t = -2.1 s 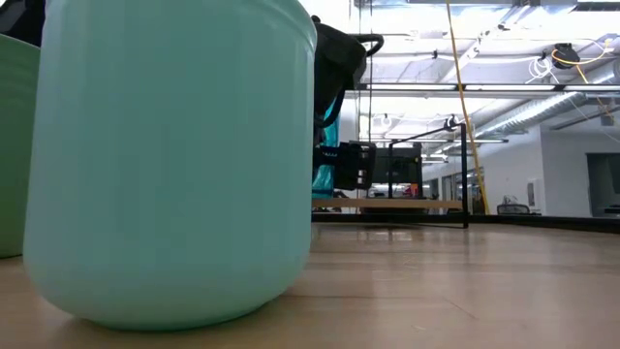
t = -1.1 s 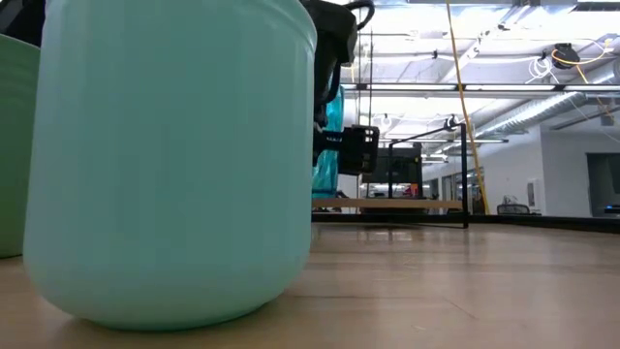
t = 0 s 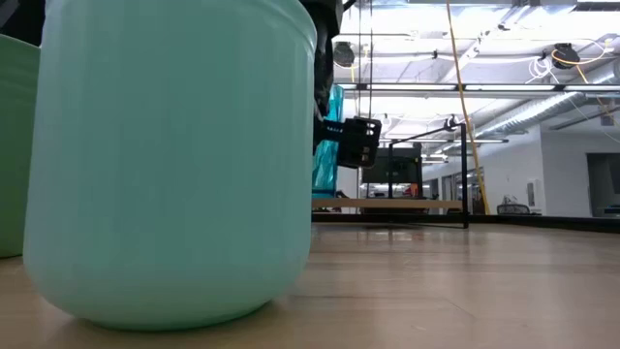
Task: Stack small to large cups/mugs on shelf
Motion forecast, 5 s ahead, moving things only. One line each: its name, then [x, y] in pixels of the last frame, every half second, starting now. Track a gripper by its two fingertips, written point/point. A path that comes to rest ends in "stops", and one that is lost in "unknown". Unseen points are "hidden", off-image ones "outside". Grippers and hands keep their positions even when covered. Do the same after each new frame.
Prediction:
robot's left gripper: [293, 132]/[346, 140] [294, 128]/[347, 139] [293, 131]/[346, 140] [293, 132]/[346, 137] [293, 135]/[346, 136] [294, 130]/[349, 134] [298, 108]/[358, 113] outside outside outside outside

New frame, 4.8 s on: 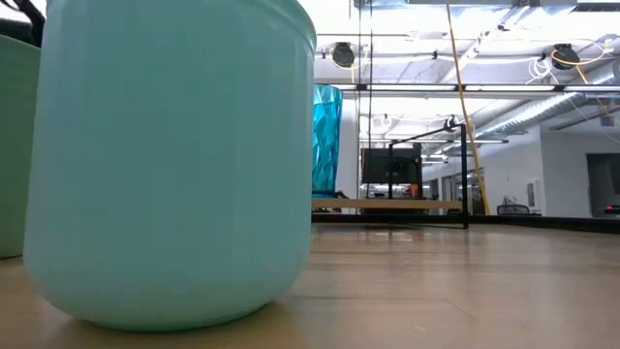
robot's right gripper: outside outside outside outside outside [399, 23]/[399, 24] [371, 60]/[371, 60] [360, 94]/[360, 94] [352, 106]/[352, 106] [353, 110]/[353, 110] [352, 117]/[352, 117]

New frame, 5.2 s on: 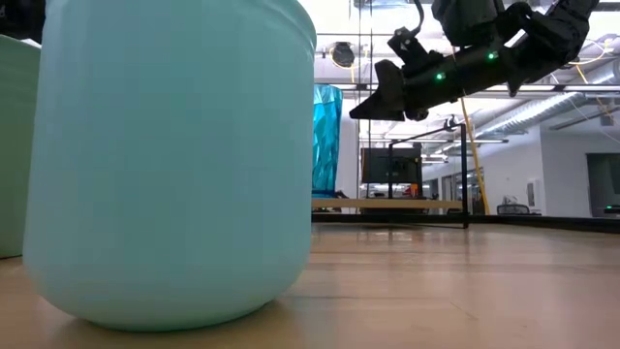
robot's left gripper: outside outside outside outside outside outside outside outside [89, 0]/outside [25, 16]/outside outside
robot's right gripper: [351, 116]/[351, 116] [349, 114]/[349, 114] [360, 74]/[360, 74] outside outside outside outside outside outside outside outside

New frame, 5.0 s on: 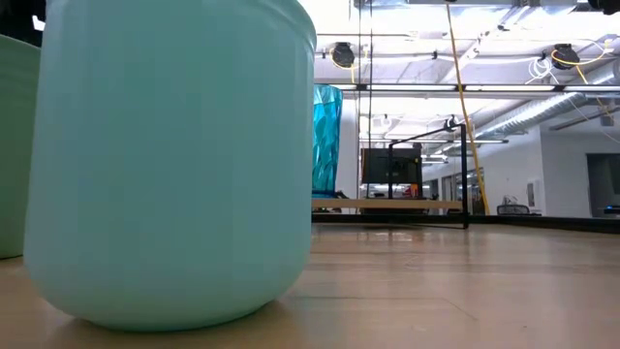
robot's left gripper: outside [4, 64]/outside [8, 68]/outside [3, 51]/outside outside outside outside outside [37, 16]/outside [18, 27]/outside outside

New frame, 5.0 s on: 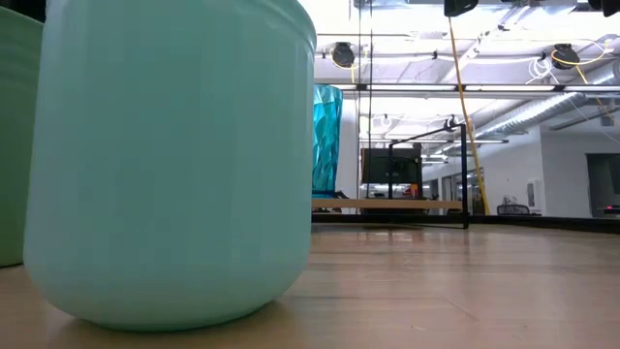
light green cup: [14, 136] [14, 136] [14, 136] [24, 111] [34, 87] [44, 63] [131, 24] [170, 24] [189, 24] [199, 24] [202, 24]
robot's left gripper: outside outside outside outside outside [22, 12]/[22, 12] outside outside stops
robot's right gripper: outside outside outside outside outside outside outside/[400, 8] outside/[375, 32] outside/[309, 16] outside/[246, 25] outside/[226, 31]

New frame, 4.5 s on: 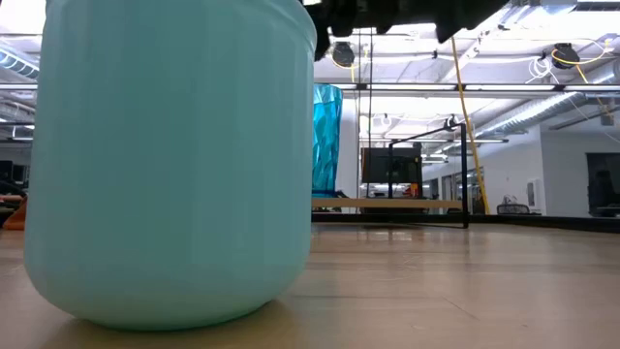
light green cup: [199, 24] [202, 24] [206, 24] [208, 24] [208, 24] [208, 24] [208, 22] [209, 22] [210, 18] hidden hidden
robot's right gripper: outside/[246, 25] outside/[226, 31] outside/[221, 38] outside/[220, 31] outside/[220, 29] outside/[219, 26] outside/[219, 23] outside/[221, 33] outside/[240, 11] outside outside

